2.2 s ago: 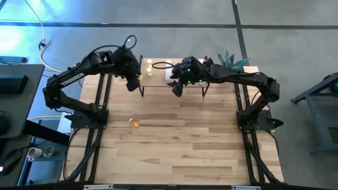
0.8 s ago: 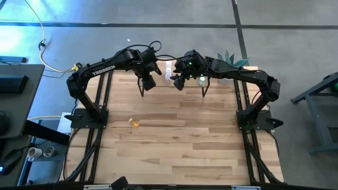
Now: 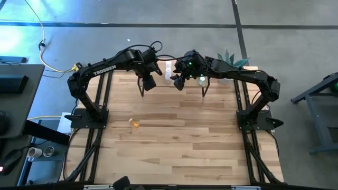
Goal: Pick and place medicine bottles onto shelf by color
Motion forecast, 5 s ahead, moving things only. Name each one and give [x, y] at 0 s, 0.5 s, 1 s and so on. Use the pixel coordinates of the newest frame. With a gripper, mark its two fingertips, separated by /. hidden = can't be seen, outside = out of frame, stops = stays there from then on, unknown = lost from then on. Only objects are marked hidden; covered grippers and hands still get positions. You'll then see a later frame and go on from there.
robot's left gripper: [148, 77]/[150, 81] [148, 76]/[150, 82] [146, 74]/[148, 79] [138, 76]/[142, 81] [132, 95]/[136, 99] [127, 111]/[131, 115] [121, 118]/[128, 119] [125, 121]/[131, 119] [127, 123]/[133, 120] [129, 124]/[135, 121] [131, 126]/[136, 123]

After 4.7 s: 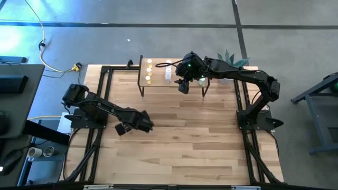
orange medicine bottle with white cap: hidden hidden hidden hidden hidden hidden [157, 106] [164, 101] [167, 97] stops
robot's left gripper: [131, 125]/[136, 122] [130, 126]/[136, 123] [131, 126]/[135, 124] [132, 126]/[135, 125] [138, 122]/[141, 123] [147, 113]/[149, 115] [155, 107]/[156, 110] [163, 102]/[163, 105] [168, 97]/[168, 101] stops
robot's right gripper: [175, 82]/[176, 75] [175, 82]/[176, 75] [175, 82]/[176, 75] [175, 82]/[176, 75] [174, 82]/[177, 76] [172, 85]/[175, 81] [167, 93]/[169, 89] [164, 95]/[164, 90] [168, 94]/[168, 86] [167, 95]/[166, 88] [168, 96]/[167, 90]

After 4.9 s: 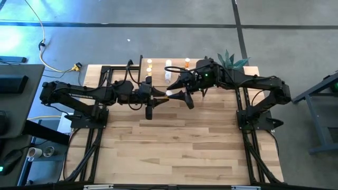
orange medicine bottle with white cap: [168, 95] [168, 95] [170, 91] [172, 88] [179, 84] [191, 80] [196, 78] [193, 79] [189, 80] stops
robot's left gripper: [169, 96]/[169, 99] [169, 95]/[169, 99] [169, 95]/[169, 99] [167, 90]/[169, 97] [167, 88]/[169, 95] stops
robot's right gripper: [168, 97]/[167, 89] [168, 95]/[167, 91] [168, 95]/[167, 91] [168, 94]/[168, 90] [179, 81]/[179, 77] [200, 66]/[202, 63] [191, 78]/[193, 75] [184, 80]/[185, 77] [184, 82]/[186, 78] stops

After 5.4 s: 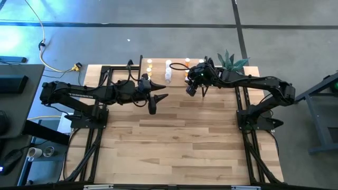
robot's left gripper: [166, 87]/[168, 94] [162, 86]/[164, 93] [151, 94]/[151, 102] [141, 102]/[142, 108] [136, 103]/[136, 109] stops
robot's right gripper: [185, 81]/[187, 77] [186, 77]/[189, 73] [187, 78]/[189, 73] [188, 80]/[190, 75] [198, 72]/[200, 68] [220, 80]/[220, 75] [216, 97]/[216, 93] [213, 104]/[213, 100] stops

